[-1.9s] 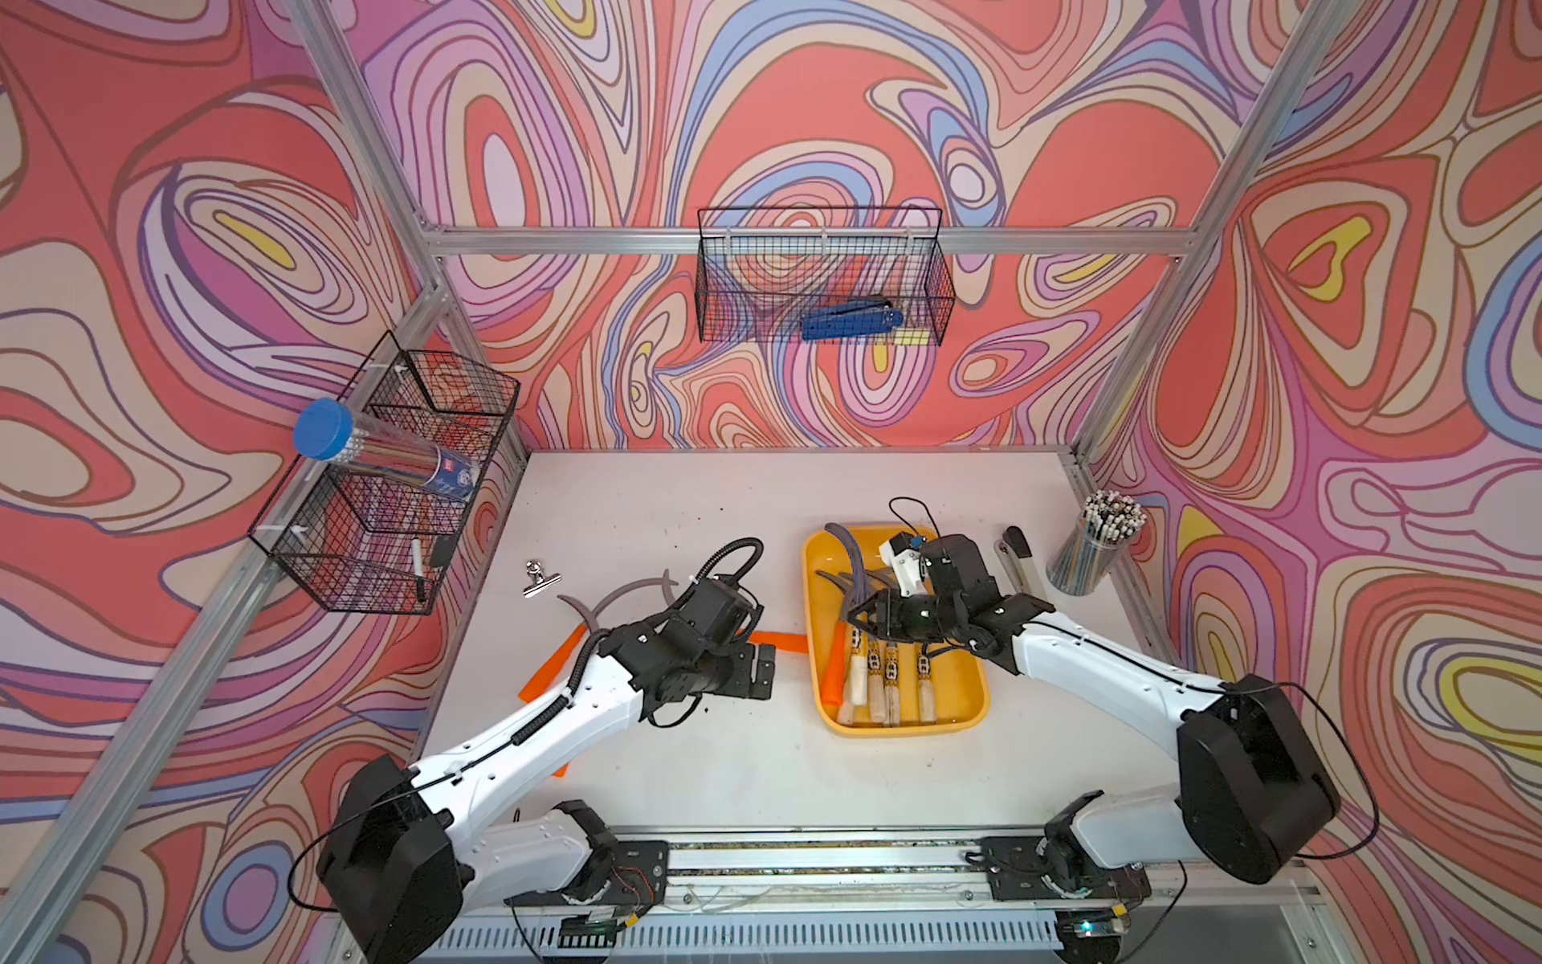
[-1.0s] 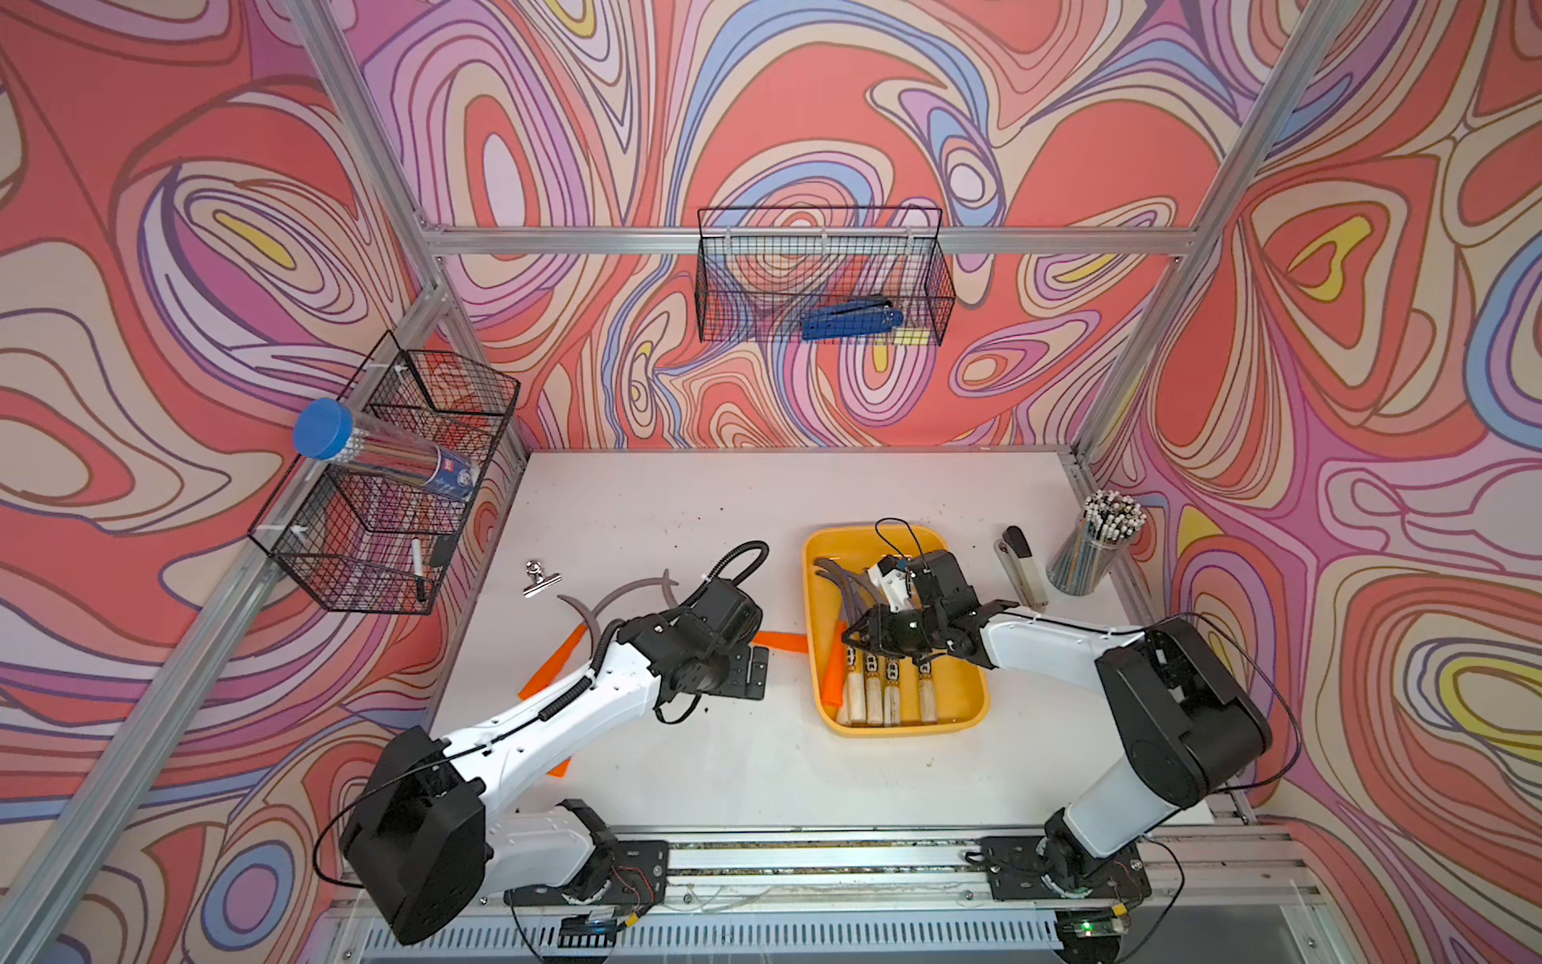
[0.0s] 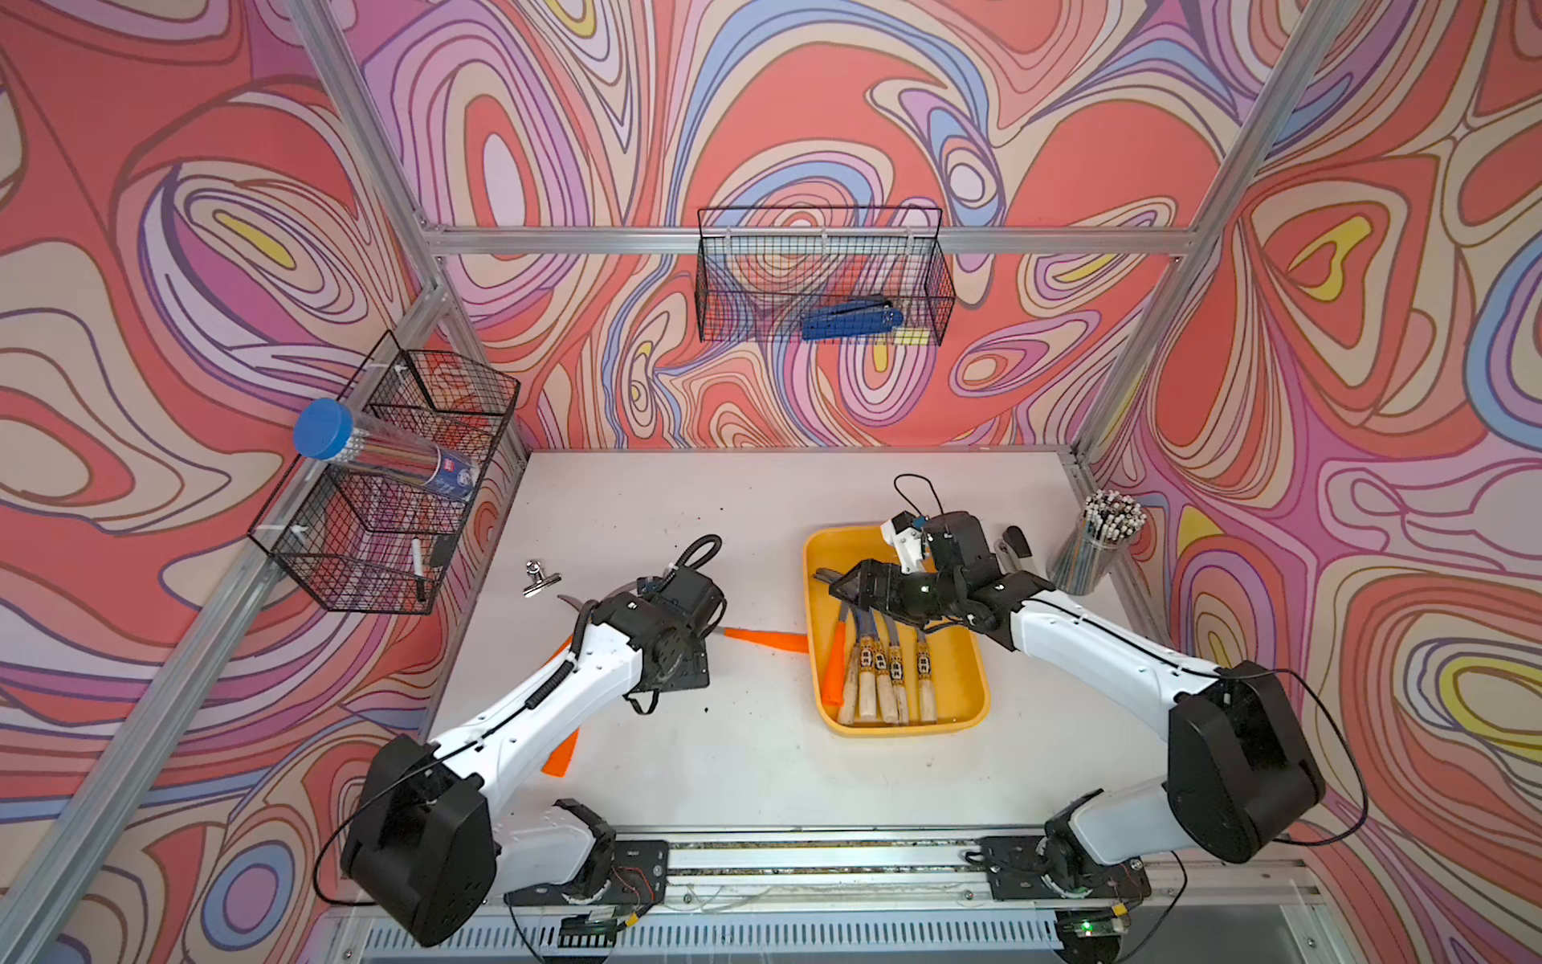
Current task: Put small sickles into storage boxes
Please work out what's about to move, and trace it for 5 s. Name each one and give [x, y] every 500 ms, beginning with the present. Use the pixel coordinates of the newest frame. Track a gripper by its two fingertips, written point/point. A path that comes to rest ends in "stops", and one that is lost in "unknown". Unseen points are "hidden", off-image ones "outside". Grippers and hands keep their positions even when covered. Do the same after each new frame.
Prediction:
sickle with orange handle: [578, 687] [578, 687] [578, 687] [587, 688] [609, 691] [632, 694] [648, 690] [656, 683] [665, 686] [684, 671] [701, 656]
robot's left gripper: [618, 678]/[685, 670] [595, 694]/[657, 674] [570, 698]/[626, 662] [582, 699]/[632, 660] [622, 711]/[678, 683] [644, 740]/[703, 723] [657, 754]/[700, 741] [667, 751]/[685, 746] [681, 756]/[700, 752] [694, 740]/[712, 737] [704, 724]/[722, 723]
robot's right gripper: [831, 590]/[870, 603] [821, 605]/[857, 618] [838, 611]/[872, 617] [849, 622]/[884, 624] [848, 619]/[883, 622] [839, 615]/[871, 621] [836, 615]/[868, 624] [839, 608]/[873, 616] [833, 611]/[869, 621] [830, 611]/[866, 623] [817, 612]/[852, 625]

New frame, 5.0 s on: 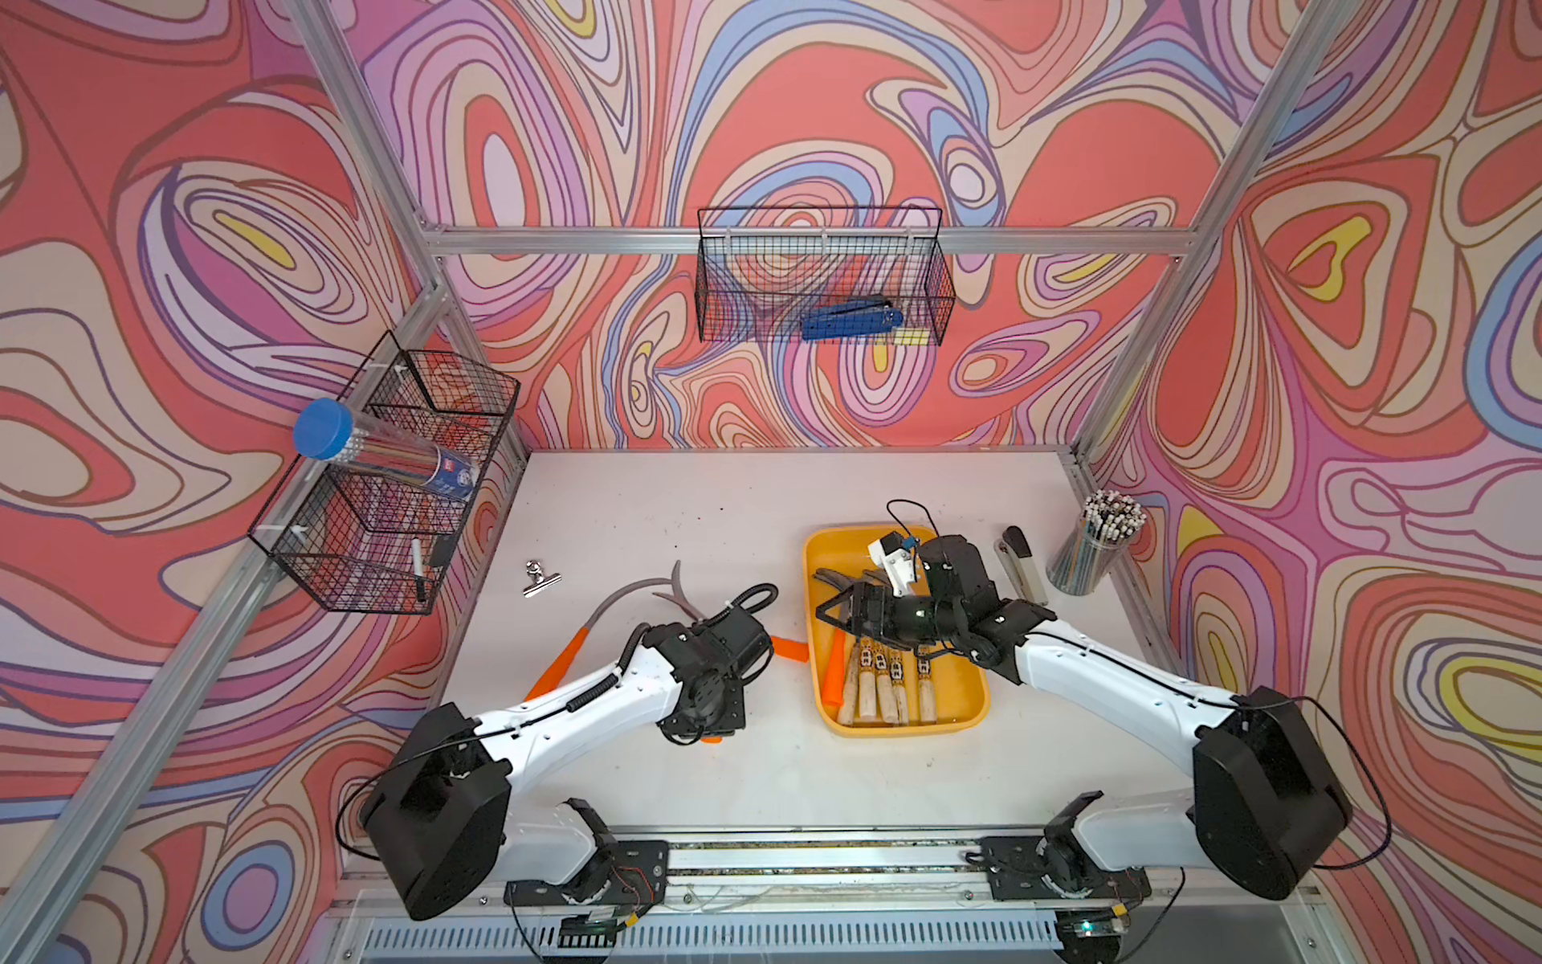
sickle with orange handle: [701, 656] [696, 646] [699, 634] [703, 628] [708, 624] [710, 618] [711, 615] [718, 619] [776, 595] [830, 621] [852, 638]
robot's left gripper: [704, 724]/[722, 723] [702, 709]/[720, 708] [701, 697]/[720, 696] [704, 692]/[723, 691] [707, 690]/[726, 689] [710, 688]/[729, 687] [705, 688]/[734, 687] [677, 676]/[745, 676] [670, 671]/[739, 671] [682, 681]/[748, 686] [686, 687]/[751, 697]
robot's right gripper: [817, 612]/[852, 625] [809, 616]/[844, 629] [776, 629]/[810, 645] [740, 614]/[769, 635] [712, 619]/[736, 641] [704, 623]/[714, 636] [704, 626]/[707, 630] [720, 625]/[724, 630] [771, 602]/[777, 605] [827, 625]/[834, 627] [853, 646]/[861, 648]

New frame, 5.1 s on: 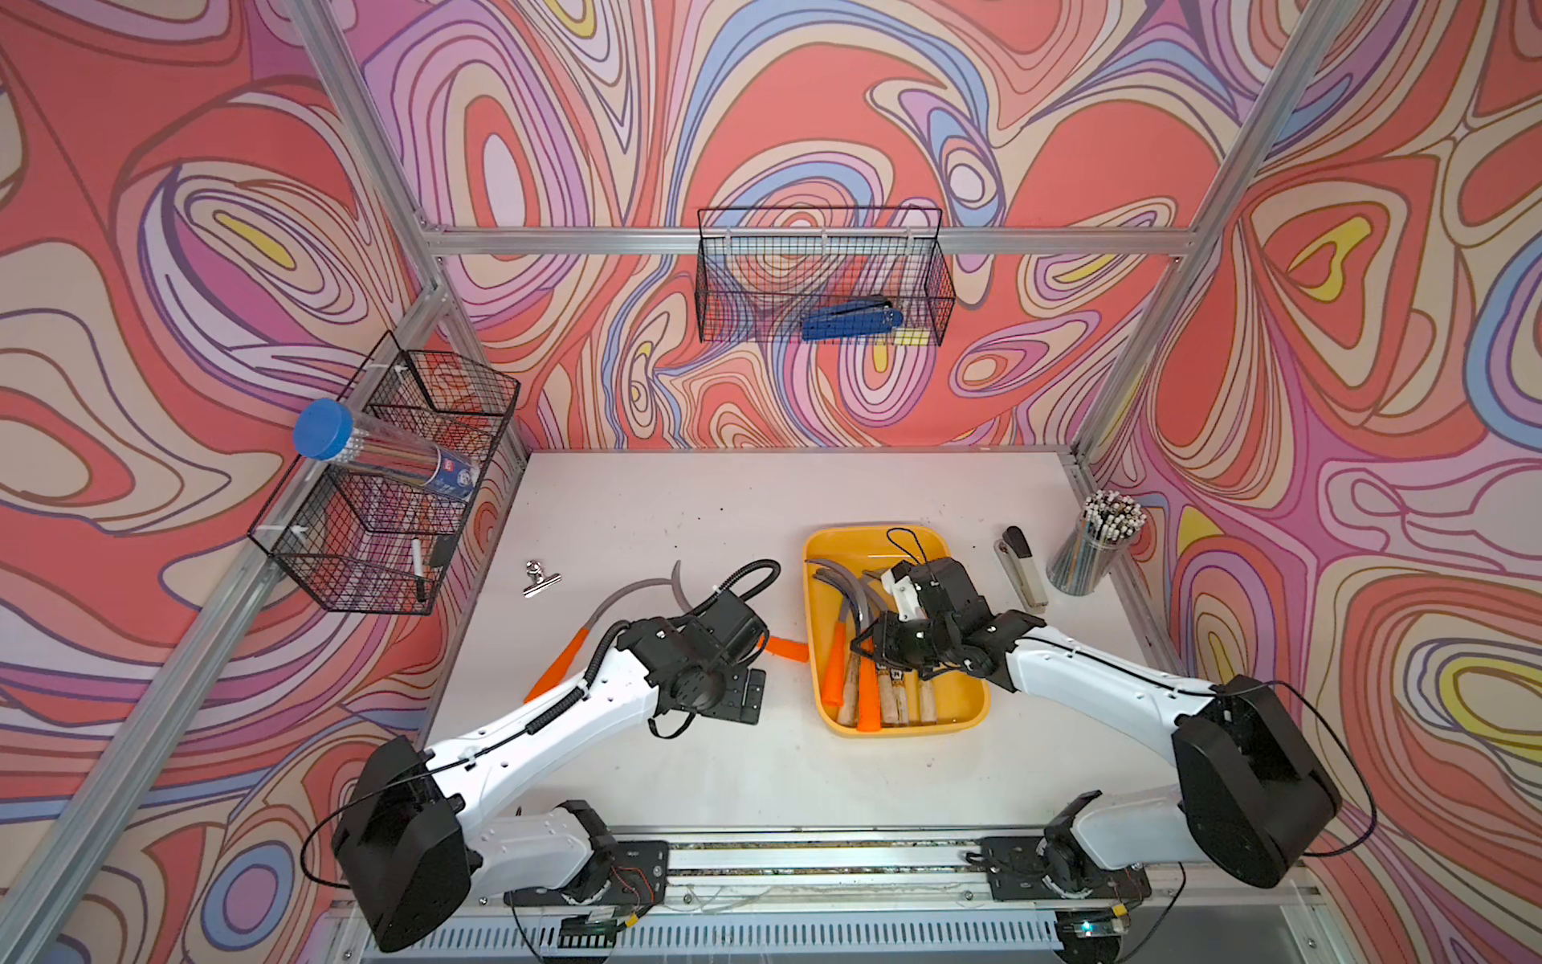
robot's left gripper: [687, 690]/[752, 701] [695, 691]/[759, 702] [696, 691]/[759, 701] [669, 681]/[733, 677] [686, 689]/[738, 653] [727, 663]/[753, 630] [780, 634]/[781, 632] [769, 663]/[770, 662] [709, 700]/[711, 700] [682, 708]/[722, 704] [675, 720]/[738, 723]
robot's right gripper: [853, 645]/[860, 648] [852, 645]/[860, 648] [835, 630]/[878, 644] [840, 611]/[887, 623] [838, 623]/[883, 634] [840, 633]/[884, 643] [841, 637]/[886, 647] [844, 636]/[889, 645] [839, 637]/[882, 646] [831, 637]/[871, 647] [831, 640]/[870, 651]

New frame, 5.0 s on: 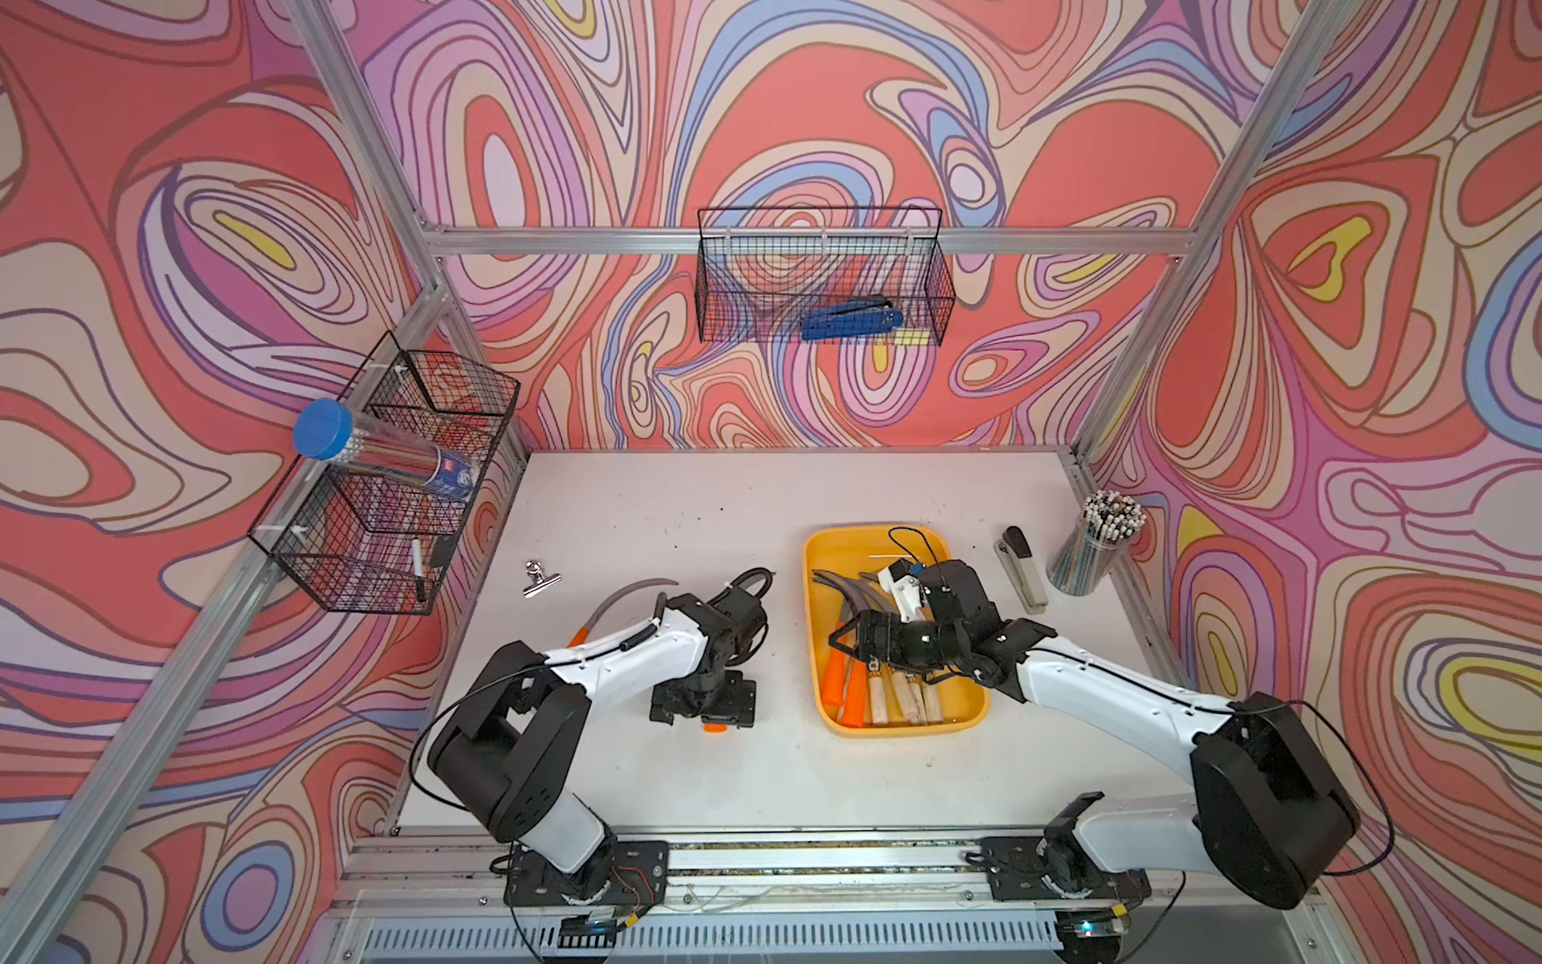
sickle with orange handle: [723, 648] [726, 649] [730, 650] [730, 644] [732, 624] [736, 610] [745, 607] [749, 607] [749, 607] [752, 606] [790, 581]
robot's left gripper: [675, 720]/[738, 723] [698, 722]/[733, 725] [709, 721]/[725, 722] [708, 712]/[726, 713] [708, 695]/[726, 696] [709, 687]/[727, 687] [720, 685]/[737, 685] [722, 688]/[739, 687] [721, 687]/[739, 686] [695, 681]/[756, 680] [683, 671]/[746, 670]
robot's right gripper: [831, 640]/[870, 651] [831, 641]/[870, 652] [831, 642]/[870, 653] [830, 641]/[869, 652] [826, 637]/[864, 650] [795, 617]/[828, 632] [756, 601]/[784, 618] [731, 598]/[751, 614] [722, 609]/[727, 613] [722, 609]/[727, 613] [763, 585]/[767, 588]

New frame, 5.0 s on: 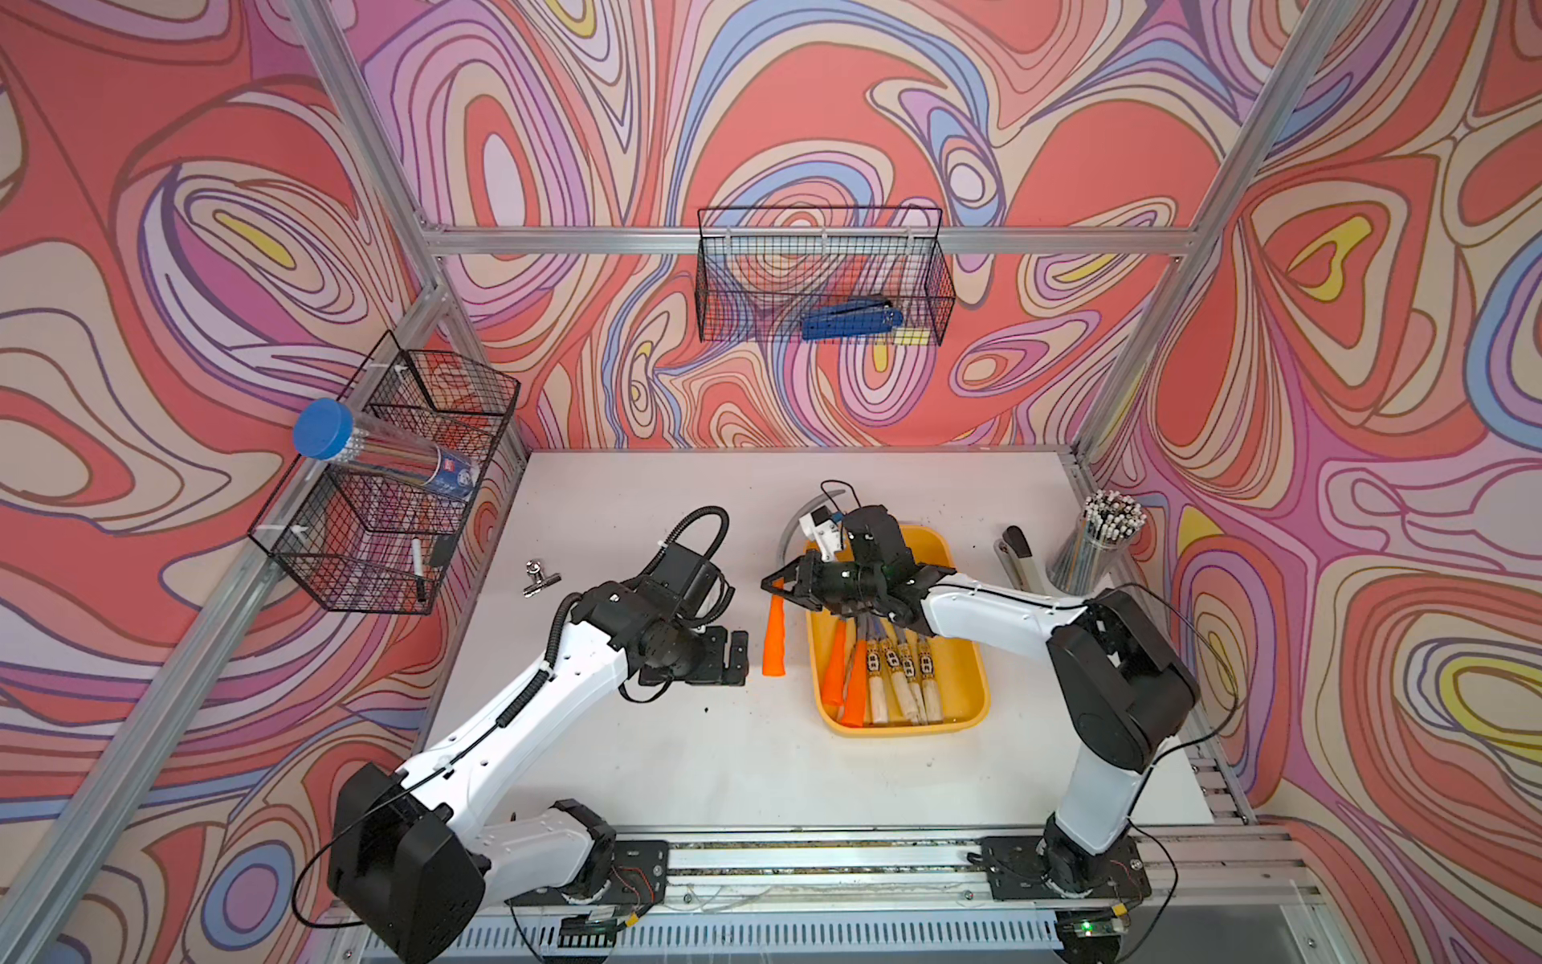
sickle with orange handle: [790, 581] [843, 571] [884, 605] [903, 612] [920, 615] [913, 617] [911, 631] stops
robot's left gripper: [683, 671]/[746, 670] [708, 658]/[768, 654] [741, 656]/[797, 654] [767, 660]/[821, 660] [770, 662]/[824, 662] [758, 661]/[814, 665] [726, 643]/[785, 647] [660, 629]/[723, 621] [596, 629]/[658, 607] [559, 643]/[611, 607] [560, 628]/[611, 598]
robot's right gripper: [763, 585]/[767, 588] [814, 595]/[819, 597] [862, 618]/[869, 620] [884, 622]/[891, 623] [905, 622]/[912, 624] [896, 613]/[935, 621] [893, 593]/[942, 604] [876, 606]/[922, 616] [852, 609]/[895, 617] [839, 610]/[877, 617] [843, 614]/[878, 618]

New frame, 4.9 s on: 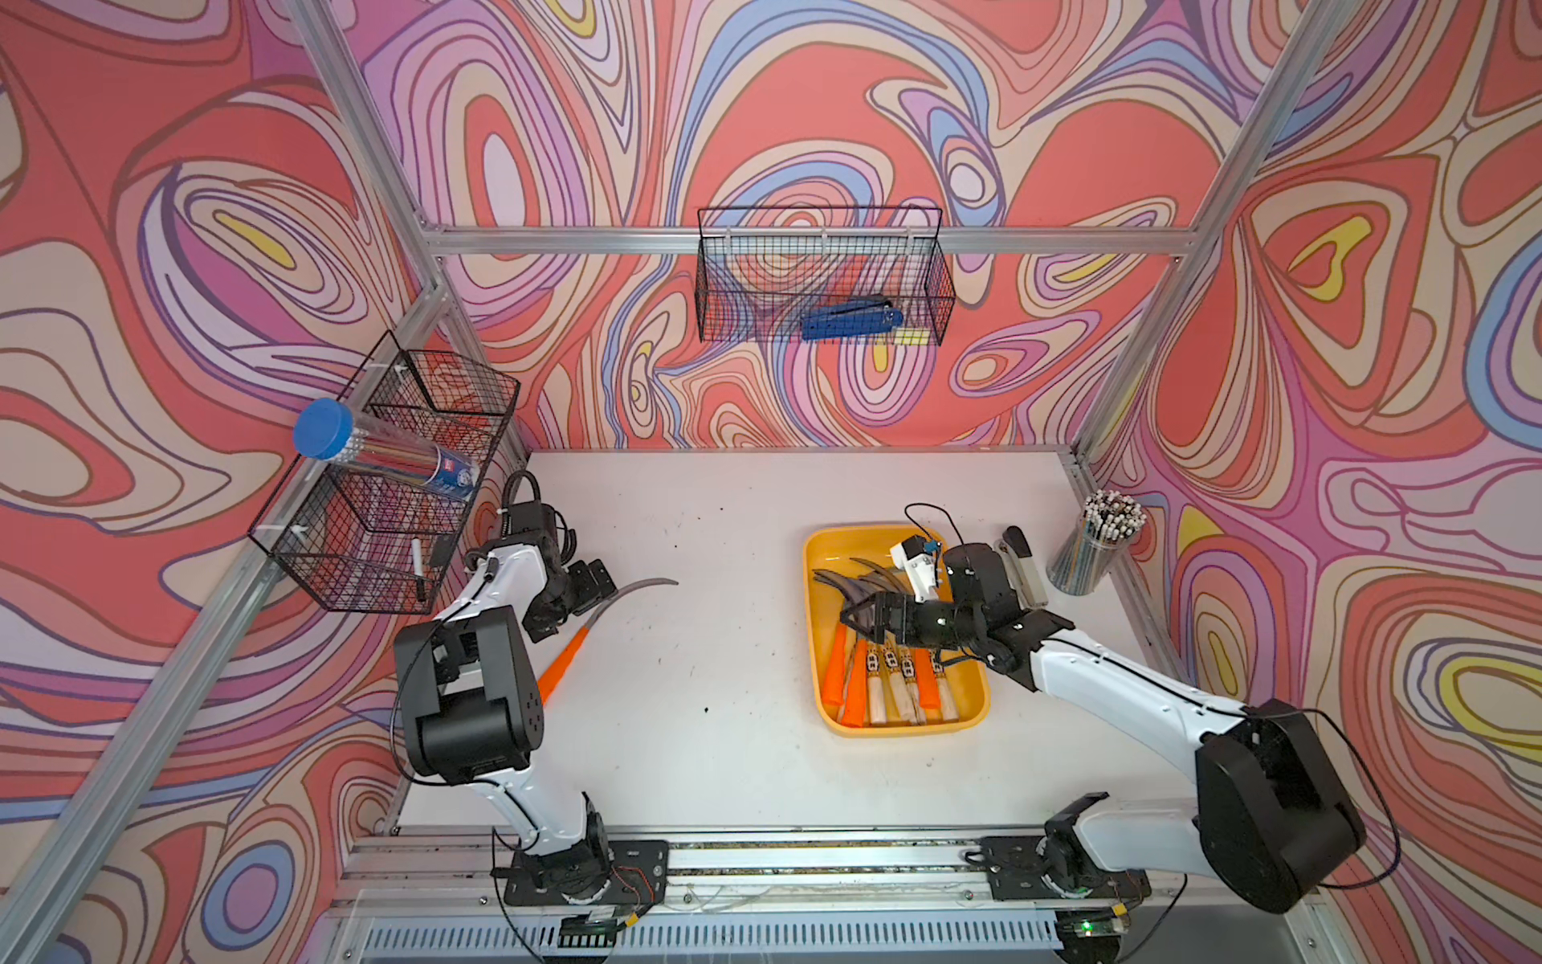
sickle with orange handle: [588, 631] [588, 631] [605, 641] [631, 648] [643, 648] [663, 643] [670, 648] [675, 634] [690, 620] [705, 612] [715, 609]
robot's left gripper: [558, 627]/[609, 595] [568, 636]/[618, 606] [591, 654]/[643, 626] [617, 704]/[667, 683] [636, 720]/[677, 708] [656, 716]/[670, 713] [656, 721]/[673, 719] [660, 704]/[677, 702] [677, 696]/[695, 695] [693, 688]/[710, 687] [699, 685]/[716, 684]
robot's right gripper: [841, 617]/[877, 622] [845, 610]/[880, 614] [845, 610]/[880, 614] [845, 611]/[879, 616] [845, 619]/[879, 627] [845, 620]/[878, 629] [841, 615]/[874, 624] [817, 615]/[851, 625] [790, 603]/[824, 617] [737, 599]/[768, 615] [700, 609]/[728, 625]

